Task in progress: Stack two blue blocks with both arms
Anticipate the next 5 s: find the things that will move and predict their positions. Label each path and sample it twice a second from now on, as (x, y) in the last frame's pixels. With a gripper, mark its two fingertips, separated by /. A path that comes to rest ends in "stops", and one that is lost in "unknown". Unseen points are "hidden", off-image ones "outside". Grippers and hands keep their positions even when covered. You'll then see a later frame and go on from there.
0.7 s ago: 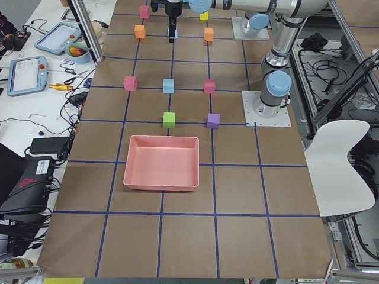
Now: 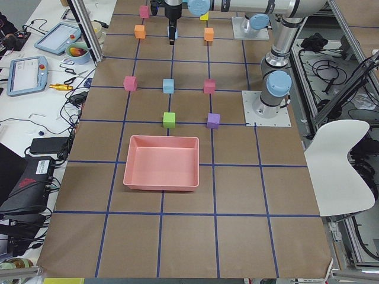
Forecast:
light blue block: (168, 86) (168, 86) (168, 86) (168, 86) (168, 86) (168, 86) (168, 86) (167, 84) (166, 81) (165, 77) (164, 73)
light blue block: (172, 33) hidden hidden hidden hidden (172, 33) (172, 33) hidden hidden hidden (160, 54)
right gripper: (172, 44)/(172, 37) (172, 57)/(172, 49) (173, 70)/(173, 62) (173, 80)/(173, 72) (171, 86)/(171, 77) (170, 90)/(170, 82) (169, 90)/(169, 83) (168, 88)/(168, 81) (167, 85)/(167, 78) (166, 81)/(166, 74) (165, 76)/(165, 70)
left gripper: outside outside outside outside outside (170, 28)/(170, 22) (171, 33)/(171, 27) (169, 35)/(169, 29) (165, 34)/(165, 29) (163, 43)/(163, 38) (161, 53)/(161, 48)

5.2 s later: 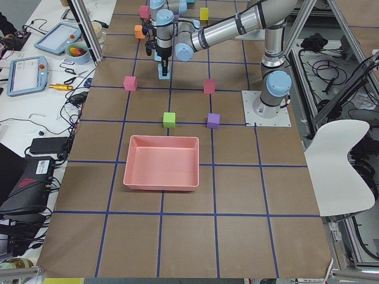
light blue block: (164, 72) (165, 67) (165, 63) (166, 59) (163, 50) stops
right gripper: (165, 75)/(165, 69) (165, 71)/(165, 64) (166, 67)/(166, 60) (166, 62)/(166, 56) (163, 53)/(163, 47) (162, 52)/(162, 46) (162, 52)/(162, 46) (161, 53)/(161, 46) (159, 50)/(159, 43) (157, 47)/(157, 39) (163, 45)/(163, 37)
left gripper: (160, 56)/(160, 51) (160, 50)/(160, 44) (161, 43)/(161, 37) (162, 37)/(162, 31) outside outside outside outside outside outside outside

